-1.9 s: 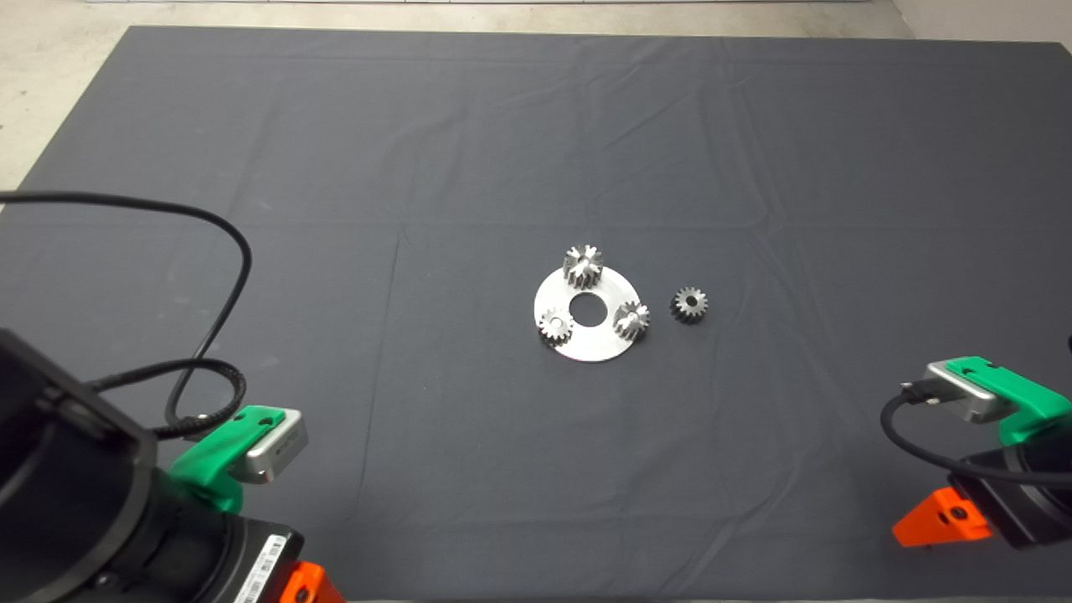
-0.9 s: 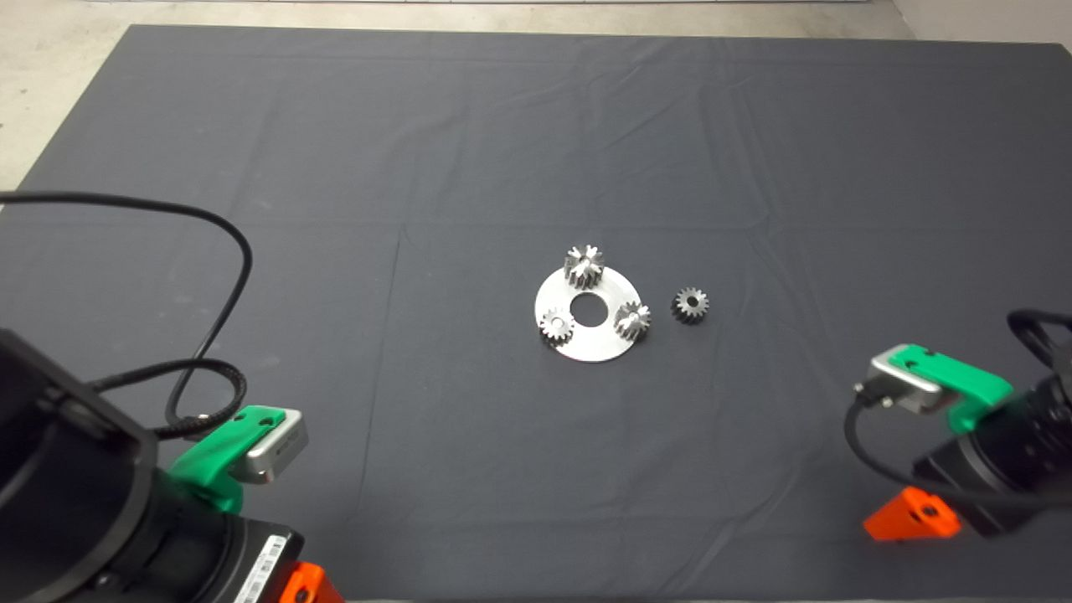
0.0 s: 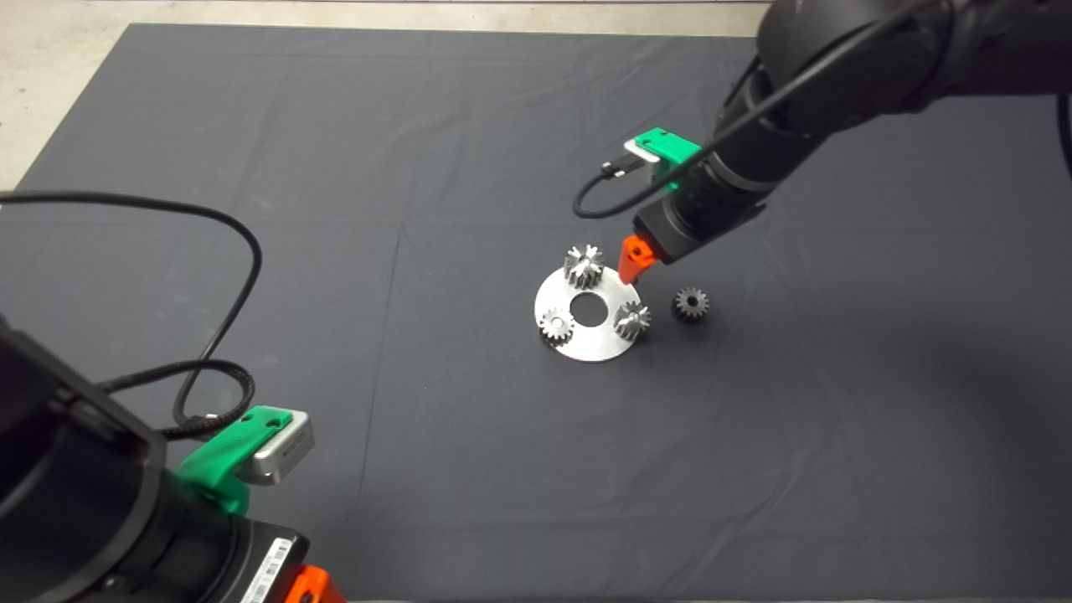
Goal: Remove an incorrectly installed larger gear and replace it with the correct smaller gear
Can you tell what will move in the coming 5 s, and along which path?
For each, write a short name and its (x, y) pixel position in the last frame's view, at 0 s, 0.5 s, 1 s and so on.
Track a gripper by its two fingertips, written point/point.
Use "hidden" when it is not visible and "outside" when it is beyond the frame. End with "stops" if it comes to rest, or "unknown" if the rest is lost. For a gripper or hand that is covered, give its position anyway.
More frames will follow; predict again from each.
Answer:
robot's right gripper: (635, 284)/(702, 248) (584, 295)/(646, 262) (577, 275)/(639, 243) (575, 278)/(636, 248) (565, 286)/(625, 259) (559, 279)/(617, 255) (567, 271)/(619, 251) (569, 270)/(616, 253) (572, 277)/(611, 263) (573, 277)/(607, 264) (574, 277)/(603, 266)

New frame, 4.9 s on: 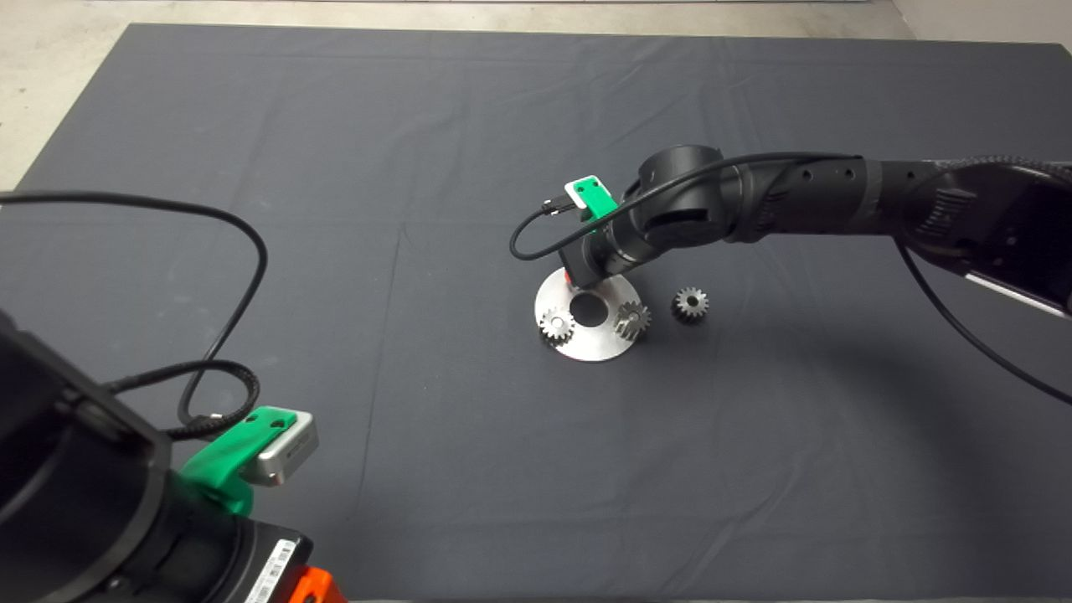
large steel gear: (583, 265) (583, 265) (584, 265) (586, 264) hidden (683, 231) (715, 230) (739, 232) (739, 237) (739, 243) (737, 254)
robot's right gripper: (574, 277)/(603, 266) (575, 277)/(603, 266) (575, 277)/(603, 267) (577, 275)/(605, 265) (581, 261)/(609, 250) (629, 247)/(659, 238) (722, 237)/(754, 233) (727, 238)/(759, 234) (732, 241)/(764, 239) (730, 248)/(761, 246) (728, 252)/(760, 251)

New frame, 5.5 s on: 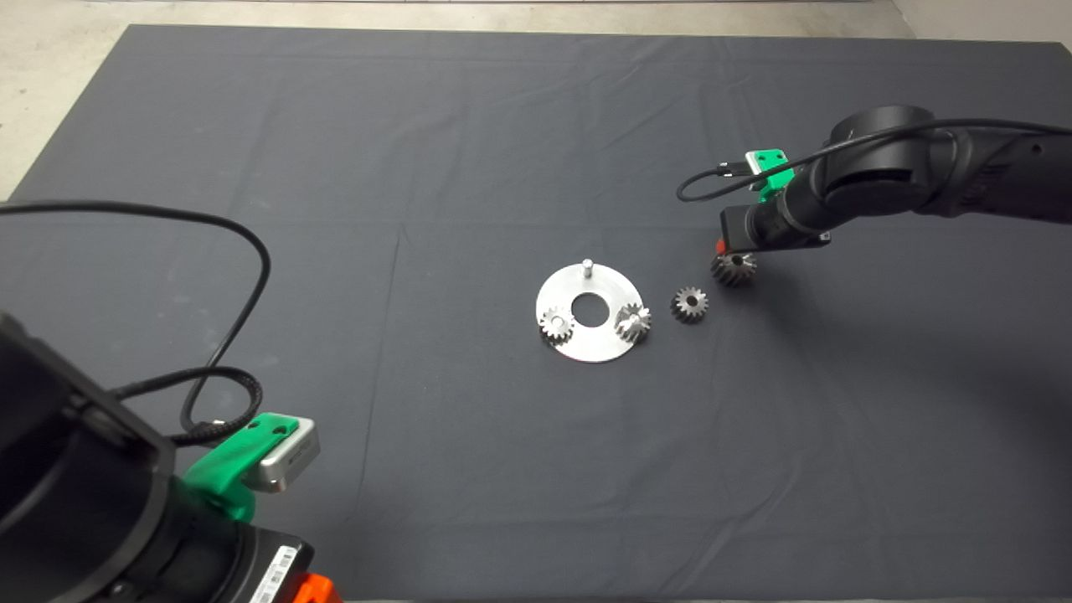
robot's left gripper: (229, 601)/outside (229, 601)/outside (229, 601)/outside outside outside outside outside outside outside stops
robot's right gripper: (726, 251)/(762, 249) (705, 267)/(749, 260) (700, 275)/(749, 264) (695, 293)/(754, 280) (689, 307)/(754, 293) (685, 323)/(753, 308) (685, 326)/(753, 311) (680, 319)/(745, 302) (676, 318)/(736, 303) (671, 308)/(723, 295) (673, 314)/(718, 303)

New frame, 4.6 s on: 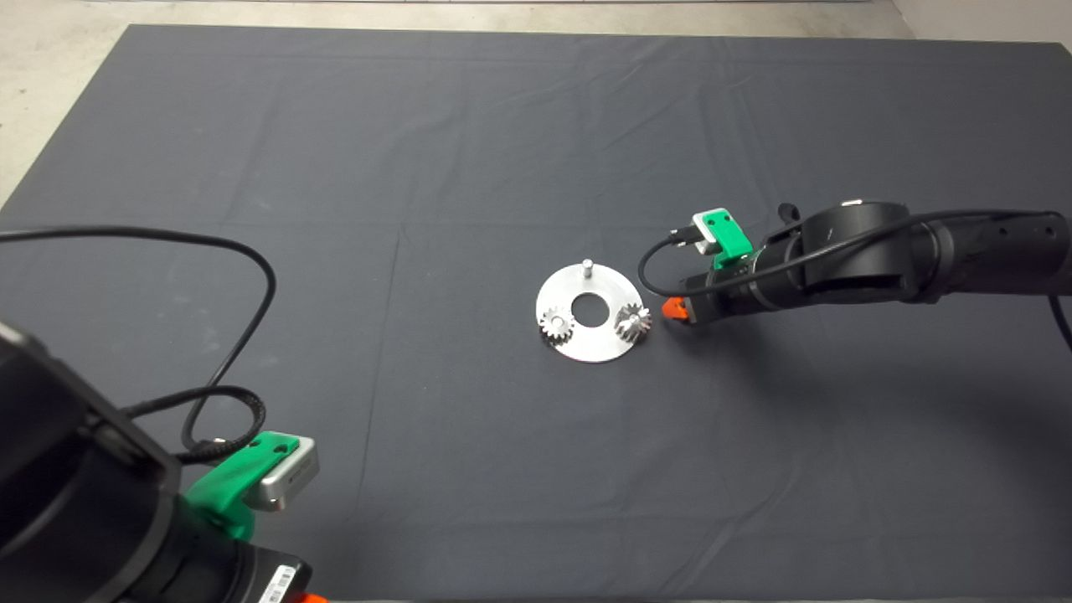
small steel gear: (690, 305) (690, 305) (690, 305) (690, 305) (689, 304) (689, 303) (688, 303) (686, 282) (650, 263) (605, 255) (597, 259)
robot's right gripper: (670, 309)/(722, 295) (674, 314)/(719, 303) (677, 316)/(715, 306) (679, 319)/(711, 311) (678, 307)/(709, 298) (677, 301)/(703, 294) (677, 304)/(701, 297) (677, 287)/(702, 280) (660, 260)/(686, 252) (593, 255)/(619, 247) (585, 255)/(611, 246)

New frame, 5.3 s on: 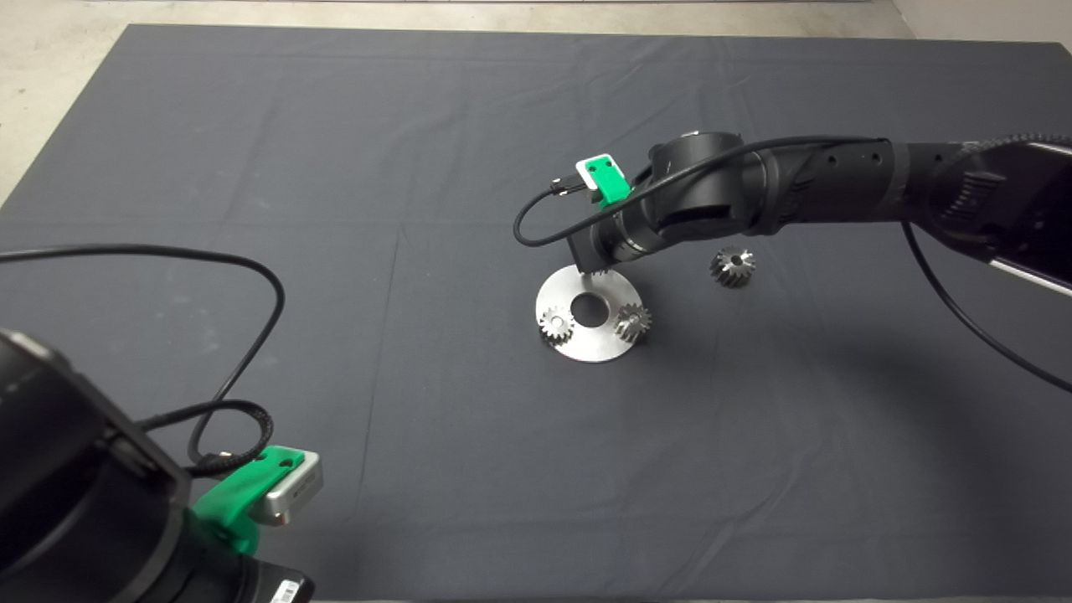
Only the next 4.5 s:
robot's right gripper: (582, 259)/(608, 251) (583, 265)/(607, 257) (575, 256)/(600, 249) (572, 257)/(598, 249) (577, 261)/(602, 253) (577, 262)/(602, 254) (578, 271)/(602, 263) (579, 271)/(604, 263) (578, 271)/(607, 262) (610, 239)/(645, 226)

